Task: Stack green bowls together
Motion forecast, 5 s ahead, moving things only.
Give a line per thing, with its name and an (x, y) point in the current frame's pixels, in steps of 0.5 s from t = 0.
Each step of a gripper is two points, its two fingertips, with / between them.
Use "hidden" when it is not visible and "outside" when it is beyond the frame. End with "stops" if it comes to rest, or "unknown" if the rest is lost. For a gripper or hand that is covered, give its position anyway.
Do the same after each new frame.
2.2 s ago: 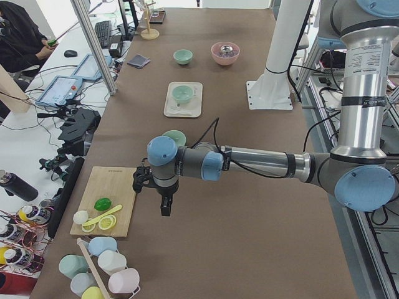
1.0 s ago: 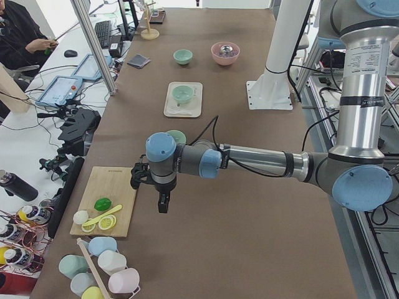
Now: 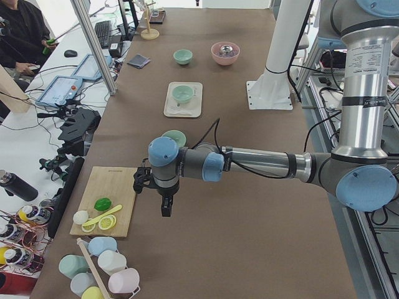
robot's left gripper: (169, 213)/(172, 191) (168, 212)/(171, 190) (165, 208)/(169, 187) (164, 203)/(168, 182) (163, 201)/(169, 180) (162, 202)/(168, 181) (156, 194)/(162, 174) (153, 184)/(156, 165) (156, 165)/(158, 148) (156, 156)/(158, 141) (159, 155)/(161, 142)
robot's right gripper: (198, 6)/(197, 1) (198, 6)/(197, 1) (198, 6)/(197, 1) (198, 6)/(197, 1) (197, 6)/(196, 0) (196, 7)/(195, 1) (194, 10)/(191, 4) (192, 12)/(191, 6) (192, 13)/(192, 8) (191, 17)/(191, 12) (190, 19)/(189, 14)

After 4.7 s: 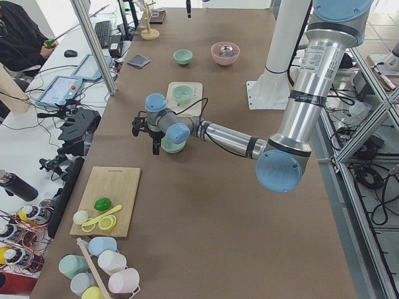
green bowl: (173, 141) (173, 141) (173, 141) (173, 141) (173, 141) (172, 137) (170, 131) (167, 120) (164, 100) (168, 88) (170, 85)
robot's left gripper: (157, 154)/(159, 139) (161, 155)/(163, 142) (166, 153)/(167, 143) (167, 151)/(168, 147) (168, 152)/(169, 148) (170, 152)/(170, 150) (172, 146)/(172, 145) (168, 130)/(168, 130) (166, 111)/(166, 111) (169, 97)/(169, 97) (174, 92)/(174, 92)
robot's right gripper: (191, 18)/(190, 13) (189, 20)/(189, 15) (189, 21)/(189, 16) (190, 22)/(189, 17) (190, 22)/(190, 17) (190, 23)/(190, 17) (189, 23)/(189, 17) (185, 25)/(184, 20) (180, 34)/(179, 28) (177, 40)/(176, 35) (179, 47)/(179, 41)

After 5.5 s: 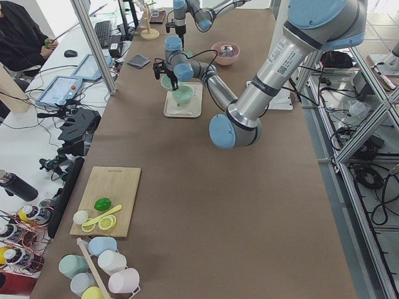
green bowl: (172, 82) (172, 81) (173, 81) (176, 82) (179, 83) (181, 85) (183, 87) (184, 89) stops
robot's left gripper: (174, 90)/(174, 89) (175, 89)/(175, 88) (175, 89)/(175, 88) (175, 89)/(175, 89) (179, 91)/(179, 91) (186, 92)/(186, 92) (187, 95)/(187, 94) (186, 95)/(186, 95) (185, 97)/(185, 96) stops

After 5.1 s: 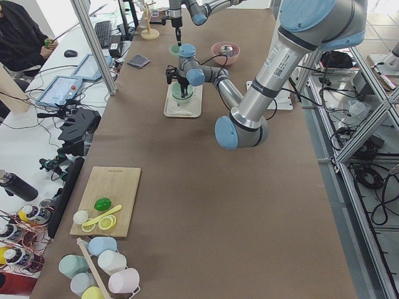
green bowl: (179, 51) (179, 51) (179, 51) (178, 51) (178, 51) (177, 56) (179, 63) (181, 71) (183, 77) (183, 80) (183, 83)
robot's left gripper: (183, 97)/(183, 97) (183, 97)/(182, 96) (182, 97)/(182, 97) (182, 98)/(181, 94) (176, 100)/(175, 89) (169, 107)/(169, 94) (164, 119)/(166, 106) (160, 123)/(162, 109) (160, 124)/(162, 110) stops
robot's right gripper: (180, 46)/(180, 46) (180, 46)/(180, 46) (180, 46)/(180, 46) (180, 46)/(180, 46) (179, 47)/(179, 46) (178, 50)/(178, 50) (178, 59)/(178, 59) (181, 65)/(181, 65) (185, 72)/(185, 72) (184, 75)/(184, 75) (185, 77)/(185, 76)

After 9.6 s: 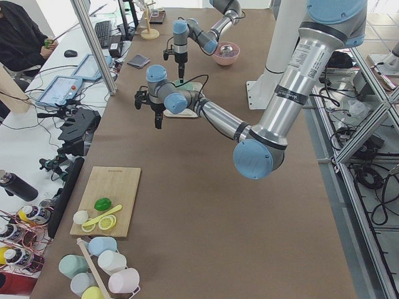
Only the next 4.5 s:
robot's left gripper: (160, 128)/(161, 114) (158, 128)/(160, 114) (150, 136)/(153, 122) (142, 150)/(147, 135) (143, 165)/(147, 148) (144, 171)/(148, 153) (147, 175)/(150, 157) (157, 192)/(158, 173) (167, 206)/(166, 185) (169, 210)/(168, 188)
robot's right gripper: (182, 83)/(183, 78) (180, 80)/(181, 73) (176, 64)/(177, 59) (176, 46)/(175, 40) (179, 31)/(176, 26) (184, 18)/(182, 13) (186, 14)/(184, 9) (189, 10)/(187, 4) (196, 8)/(195, 2) (197, 8)/(196, 2)

